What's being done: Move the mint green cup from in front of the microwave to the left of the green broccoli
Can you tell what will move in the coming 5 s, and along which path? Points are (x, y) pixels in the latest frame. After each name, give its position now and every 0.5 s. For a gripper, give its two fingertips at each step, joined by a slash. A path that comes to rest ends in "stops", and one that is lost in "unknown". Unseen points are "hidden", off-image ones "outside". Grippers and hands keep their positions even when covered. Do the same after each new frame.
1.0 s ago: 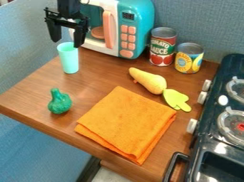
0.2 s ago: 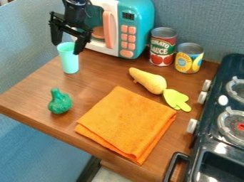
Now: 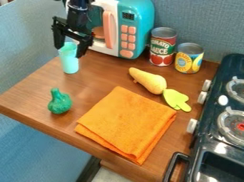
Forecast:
mint green cup: (69, 58) (69, 58) (68, 58) (68, 58) (65, 56) (61, 53) (49, 53) (26, 58) (20, 71) (25, 77) (27, 80)
black robot gripper: (58, 49)/(78, 58) (64, 45)/(83, 53) (65, 50)/(83, 57) (63, 53)/(80, 59) (63, 54)/(75, 59) (64, 54)/(70, 57) (55, 56)/(58, 58) (32, 62)/(36, 63) (26, 74)/(29, 76) (30, 80)/(33, 82) (32, 84)/(35, 85)

